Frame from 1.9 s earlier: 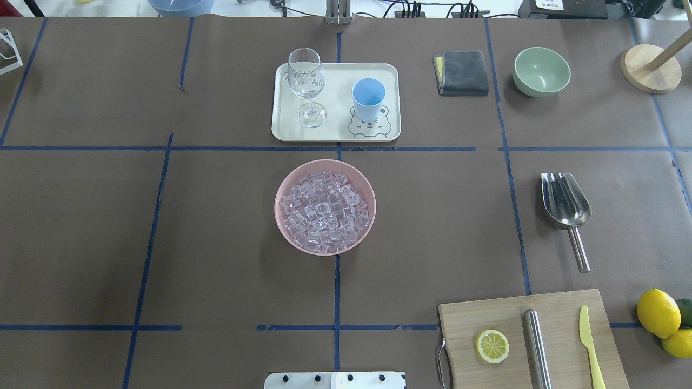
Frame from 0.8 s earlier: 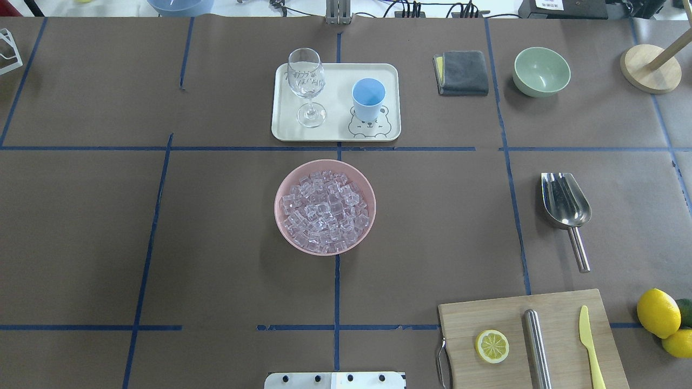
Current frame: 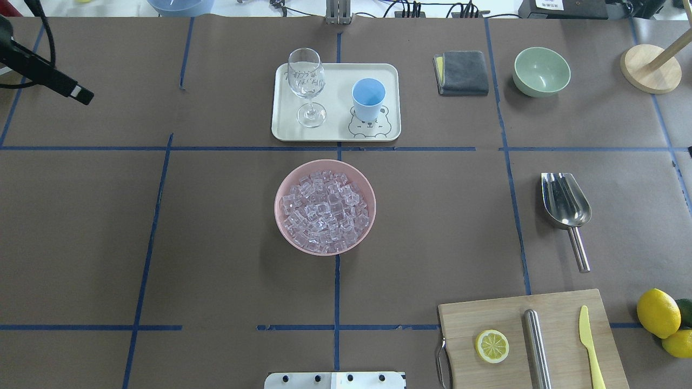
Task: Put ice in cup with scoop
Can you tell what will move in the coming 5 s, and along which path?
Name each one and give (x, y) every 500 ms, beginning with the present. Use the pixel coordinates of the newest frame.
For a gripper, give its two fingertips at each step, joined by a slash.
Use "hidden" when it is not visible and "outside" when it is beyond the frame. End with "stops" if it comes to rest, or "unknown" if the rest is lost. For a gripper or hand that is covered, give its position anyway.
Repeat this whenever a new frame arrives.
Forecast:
metal ice scoop: (568, 212) (568, 212) (568, 212) (568, 212) (568, 212) (568, 212) (568, 212) (576, 209) (588, 154) (604, 97) (580, 110)
robot's left gripper: (58, 82)/(87, 101) (98, 99)/(125, 119) (112, 96)/(139, 118) (148, 119)/(168, 146) (207, 147)/(217, 182) (228, 169)/(235, 204) stops
robot's right gripper: outside (629, 174)/(670, 166) (576, 211)/(617, 211) (561, 233)/(602, 235) (555, 244)/(596, 247) (555, 255)/(591, 256) (564, 256)/(578, 257) (573, 257)/(583, 258) (579, 209)/(589, 210) (591, 157)/(601, 158) (598, 173)/(607, 169)

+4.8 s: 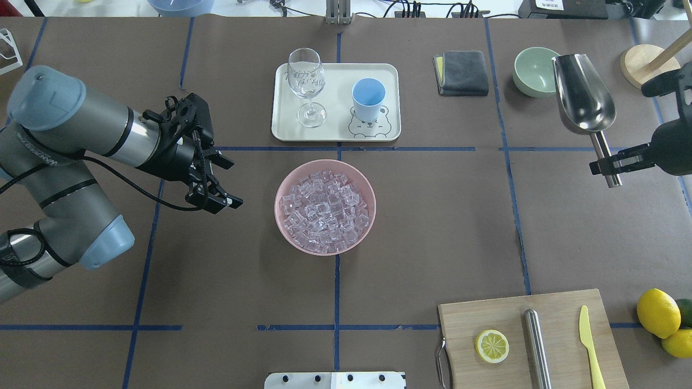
metal ice scoop: (588, 106) (561, 120) (529, 125) (500, 131) (485, 142) (468, 153) (447, 162) (429, 166) (412, 168) (399, 173) (391, 181)
robot's left gripper: (231, 168)/(239, 203) (232, 168)/(238, 204) (243, 172)/(247, 211) (259, 191)/(262, 230) (267, 204)/(268, 242) (275, 196)/(277, 234) stops
robot's right gripper: (591, 167)/(600, 165) (601, 169)/(608, 161) (581, 150)/(586, 140) (565, 155)/(568, 144) (548, 159)/(551, 147) (533, 166)/(535, 154) (515, 173)/(517, 162) (493, 174)/(495, 162) (466, 176)/(467, 165) (446, 180)/(447, 168) (437, 186)/(438, 175)

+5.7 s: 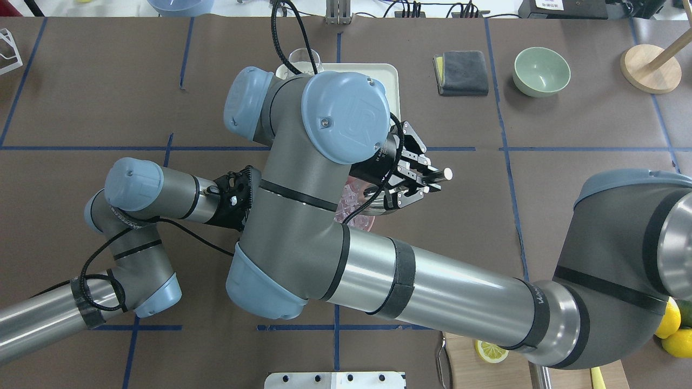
metal ice scoop: (381, 192) (376, 199) (369, 204) (362, 208) (357, 210) stops
robot's right gripper: (436, 189)/(437, 177) (434, 195)/(434, 184) (428, 200)/(428, 188) (420, 206)/(420, 194) (414, 208)/(414, 197) (409, 207)/(409, 196) (424, 211)/(424, 201) (420, 211)/(421, 201) (423, 212)/(424, 202) (418, 213)/(418, 202) (416, 217)/(416, 207)

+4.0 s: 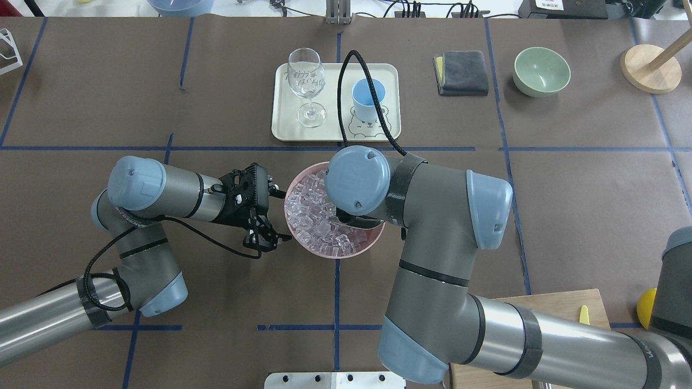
metal ice scoop: (353, 210) (353, 209) (354, 209) (355, 208) (357, 201) (364, 189) (373, 170) (386, 132) (413, 104) (426, 89) (429, 85)
robot's left gripper: (287, 198)/(289, 237) (286, 197)/(288, 236) (286, 196)/(288, 235) (286, 195)/(289, 234) (286, 193)/(289, 233) (284, 192)/(287, 232) (265, 185)/(269, 223) (242, 169)/(246, 208) (185, 138)/(195, 175) (92, 101)/(112, 132) (19, 80)/(47, 110)
robot's right gripper: (423, 212)/(423, 201) (418, 213)/(418, 203) (416, 218)/(416, 208) (412, 219)/(413, 209) (410, 217)/(411, 208) (417, 209)/(418, 200) (424, 193)/(426, 183) (434, 167)/(437, 158) (460, 144)/(464, 136) (469, 132)/(475, 124) (469, 133)/(476, 126)

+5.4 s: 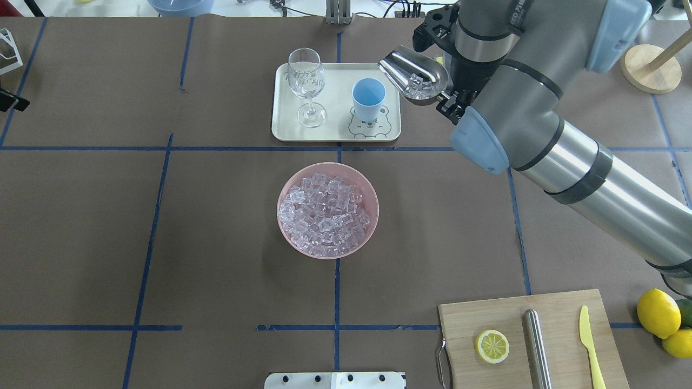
robot's left gripper: outside/(26, 106) outside/(21, 104) outside/(20, 103) outside/(20, 103) outside/(20, 103) outside/(20, 102) outside/(21, 101) outside/(20, 102) outside/(17, 108) outside/(14, 115) outside/(11, 121)
robot's right gripper: (458, 126)/(465, 120) (448, 125)/(455, 119) (440, 131)/(448, 125) (436, 134)/(444, 128) (434, 138)/(443, 132) (425, 131)/(435, 125) (424, 130)/(433, 124) (427, 128)/(436, 122) (468, 126)/(478, 121) (558, 144)/(569, 139) (609, 183)/(621, 181)

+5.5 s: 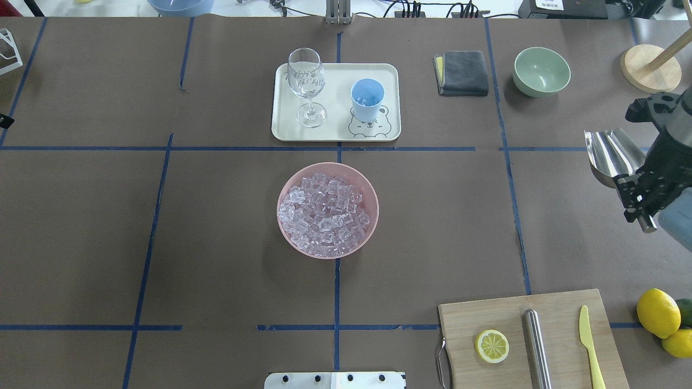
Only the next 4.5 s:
metal ice scoop: (619, 169) (609, 194) (598, 211) (590, 218) stops
robot's left gripper: outside/(10, 124) outside/(9, 122) outside/(5, 119) outside/(6, 118) outside/(6, 118) outside/(5, 121) outside outside outside outside
robot's right gripper: (626, 218)/(639, 218) (619, 247)/(630, 247) (599, 262)/(609, 262) (593, 266)/(604, 266) (584, 265)/(612, 265) (593, 222)/(635, 221) (651, 193)/(691, 184) outside outside outside

